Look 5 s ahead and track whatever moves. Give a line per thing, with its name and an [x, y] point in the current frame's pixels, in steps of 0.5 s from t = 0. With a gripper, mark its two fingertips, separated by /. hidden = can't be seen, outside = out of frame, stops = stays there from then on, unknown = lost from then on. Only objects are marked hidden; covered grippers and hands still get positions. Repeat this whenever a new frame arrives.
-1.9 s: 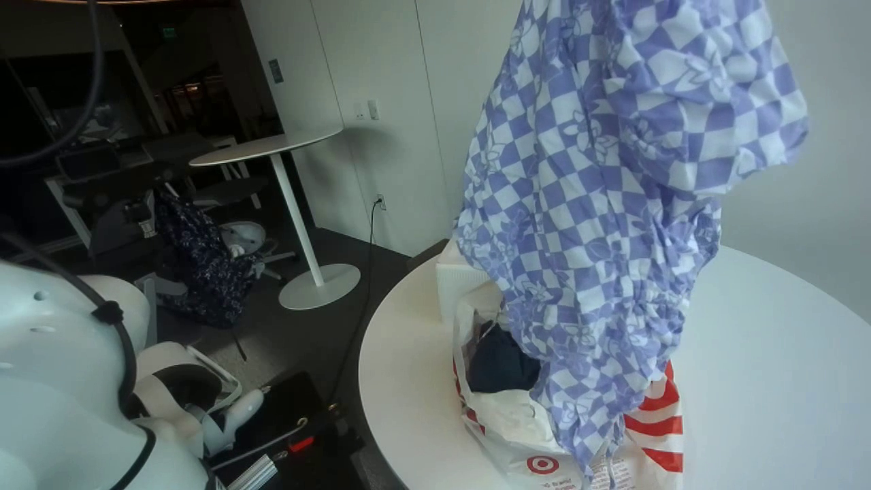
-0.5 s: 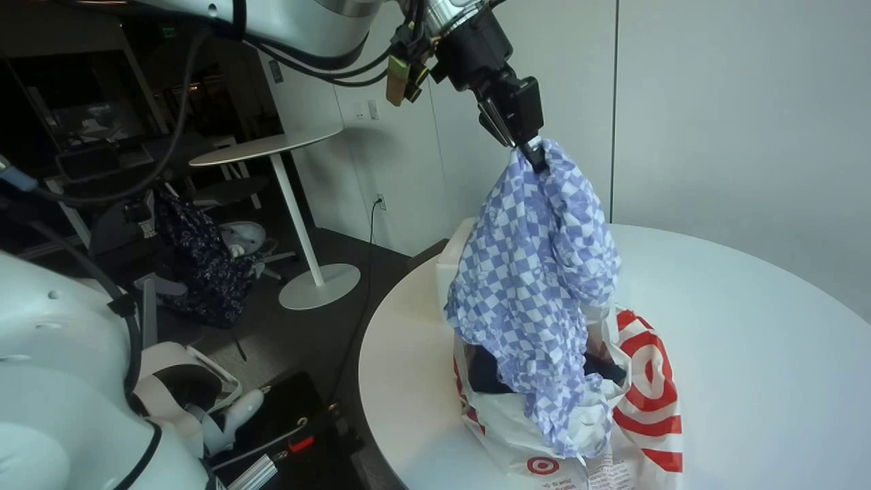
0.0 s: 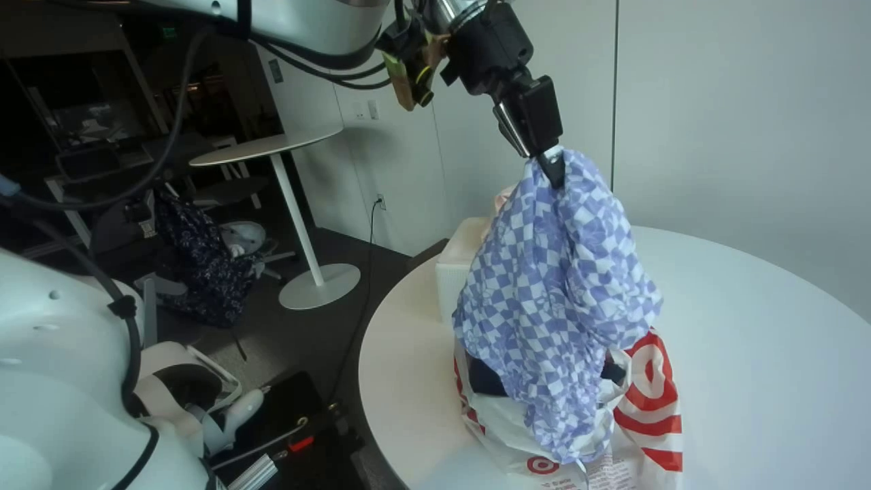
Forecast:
purple and white checkered garment: [553, 299] [541, 340] [526, 374] [522, 398] [520, 417] [520, 410] [519, 380] stops
gripper: [567, 182]/[566, 182] [552, 224]/[550, 224] [533, 289]/[532, 289] [521, 312]/[519, 312] [522, 361]/[520, 361] [525, 363]/[524, 363] [525, 308]/[524, 307] [548, 319]/[547, 319] [550, 348]/[546, 346] [528, 277]/[505, 273] [438, 235]/[424, 239]

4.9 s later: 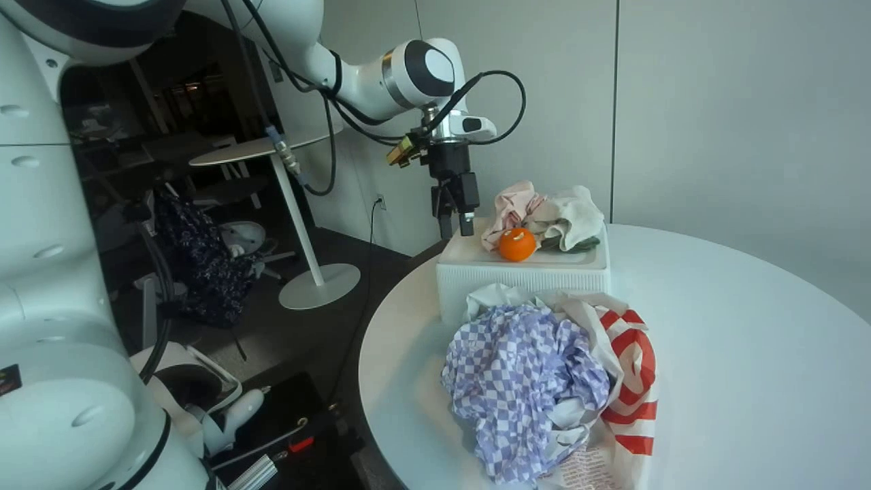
gripper: [467, 236]/[447, 239] [409, 242]/[402, 244] [415, 247]/[405, 248] [464, 274]/[442, 264] [494, 333]/[473, 307] [510, 382]/[493, 347] [502, 418]/[490, 372] [504, 436]/[494, 384] [506, 442]/[502, 406] [508, 433]/[508, 426] [521, 398]/[521, 394]

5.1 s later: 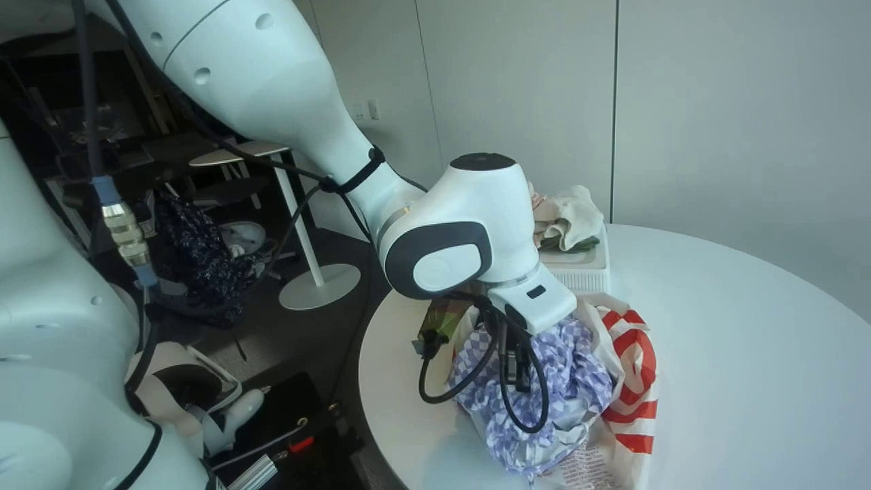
purple and white checkered garment: [532, 381] [532, 356] [529, 350] [534, 362] [536, 365] stops
gripper: [524, 390]/[524, 386] [533, 316]/[533, 313] [514, 305]/[514, 302] [534, 354]/[534, 352] [535, 364]/[536, 357] [549, 373]/[560, 345] [537, 359]/[563, 327] [520, 392]/[559, 362] [471, 436]/[514, 411] [492, 476]/[536, 453] [493, 468]/[539, 450]

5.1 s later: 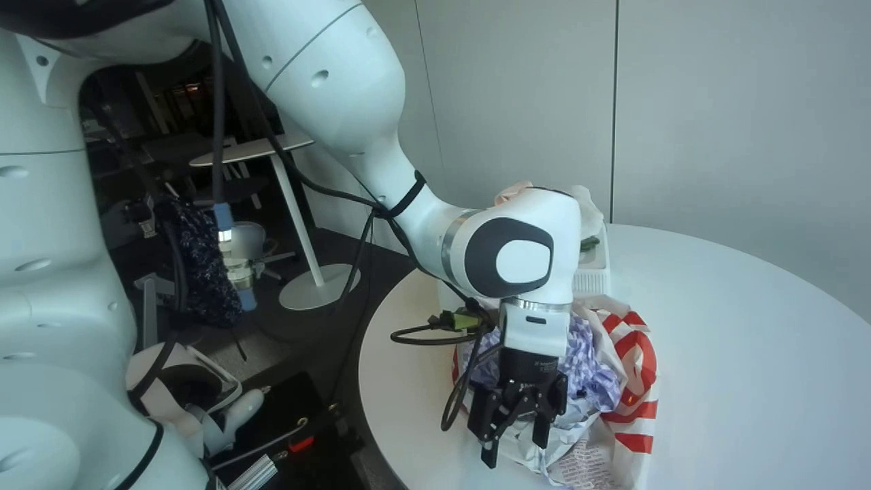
purple and white checkered garment: [542, 366] [542, 366] [542, 366] [542, 366] [542, 366] [542, 366] [545, 365] [551, 364] [558, 363] [591, 357] [640, 357]
white and red Target plastic bag: [557, 391] [557, 391] [557, 391] [557, 391] [557, 391] [557, 391] [560, 392] [565, 393] [569, 395] [599, 397] [644, 373]
gripper: [491, 465]/[537, 446] [459, 438]/[497, 418] [441, 442]/[476, 420] [450, 437]/[485, 412] [454, 437]/[490, 409] [460, 438]/[496, 407] [476, 439]/[495, 422] [491, 437]/[492, 436] [507, 418]/[507, 418] [552, 362]/[553, 361] [610, 293]/[611, 293]

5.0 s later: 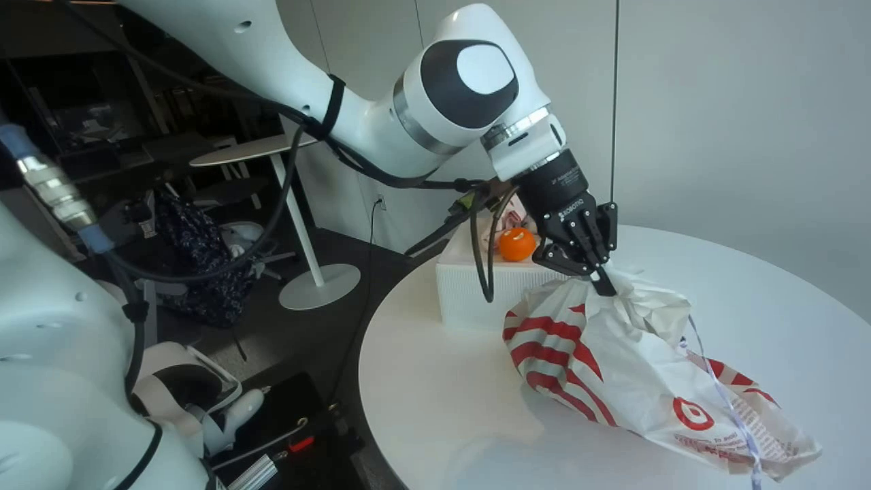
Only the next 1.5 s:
purple and white checkered garment: [640, 357] [645, 376] [641, 388] [632, 390]
white and red Target plastic bag: [644, 373] [642, 393] [636, 415] [624, 424]
gripper: [610, 293]/[611, 293] [629, 281]/[630, 280] [558, 346]/[559, 345] [519, 371]/[527, 363]

